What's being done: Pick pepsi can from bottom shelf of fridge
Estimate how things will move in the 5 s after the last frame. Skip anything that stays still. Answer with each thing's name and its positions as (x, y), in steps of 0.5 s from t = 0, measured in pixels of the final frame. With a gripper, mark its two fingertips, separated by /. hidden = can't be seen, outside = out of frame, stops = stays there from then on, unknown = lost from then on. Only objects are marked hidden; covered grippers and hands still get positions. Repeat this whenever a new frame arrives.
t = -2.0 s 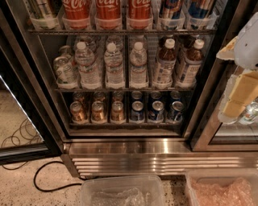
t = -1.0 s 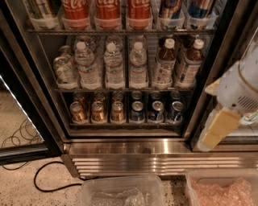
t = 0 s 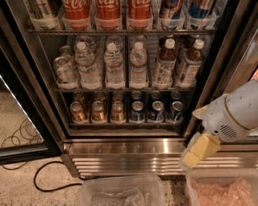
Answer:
robot gripper: (182, 167)/(193, 113) (173, 166)/(196, 118) (149, 172)/(178, 137) (117, 180)/(149, 164) (110, 174)/(140, 166) (116, 160)/(140, 157) (121, 147)/(141, 147) (120, 143)/(141, 144) (117, 133)/(142, 134) (122, 130)/(151, 131) (126, 126)/(160, 128)

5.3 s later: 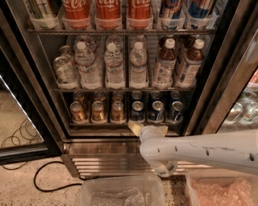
robot gripper: (129, 124)/(166, 126) (133, 122)/(171, 128) (134, 122)/(172, 129) (135, 122)/(173, 128) (139, 122)/(175, 128) (144, 122)/(181, 129) (145, 122)/(183, 130) (145, 121)/(182, 129) (147, 121)/(179, 128) (149, 121)/(177, 126) (149, 119)/(178, 125)

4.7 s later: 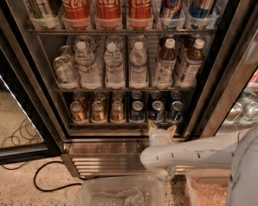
robot gripper: (149, 121)/(176, 125) (149, 119)/(180, 124) (149, 116)/(183, 124) (150, 116)/(186, 124) (154, 121)/(187, 127) (159, 125)/(186, 129) (164, 127)/(181, 129) (155, 127)/(186, 131) (154, 126)/(185, 130) (160, 124)/(177, 127) (164, 122)/(179, 125)

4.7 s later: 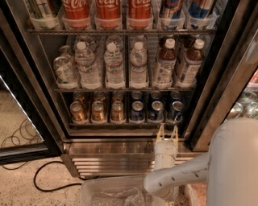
robot gripper: (162, 124)/(176, 126) (165, 121)/(180, 124) (166, 119)/(181, 122) (166, 117)/(181, 120) (166, 114)/(182, 117) (167, 111)/(184, 115) (168, 109)/(185, 113) (168, 108)/(185, 112) stops

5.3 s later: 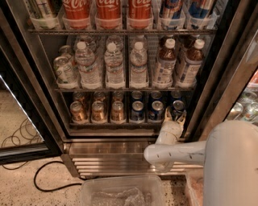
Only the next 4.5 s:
blue Pepsi can: (177, 110) (177, 111) (177, 112) (177, 114) (176, 120) (176, 127) (177, 133) (183, 137) (185, 140) (186, 143)
robot gripper: (168, 107)/(185, 111) (168, 107)/(186, 112) (168, 107)/(187, 113) (167, 108)/(186, 114) (166, 115)/(186, 120) (166, 123)/(186, 126) (168, 129)/(188, 133) (171, 133)/(193, 138) (174, 136)/(197, 142) (175, 138)/(199, 145)

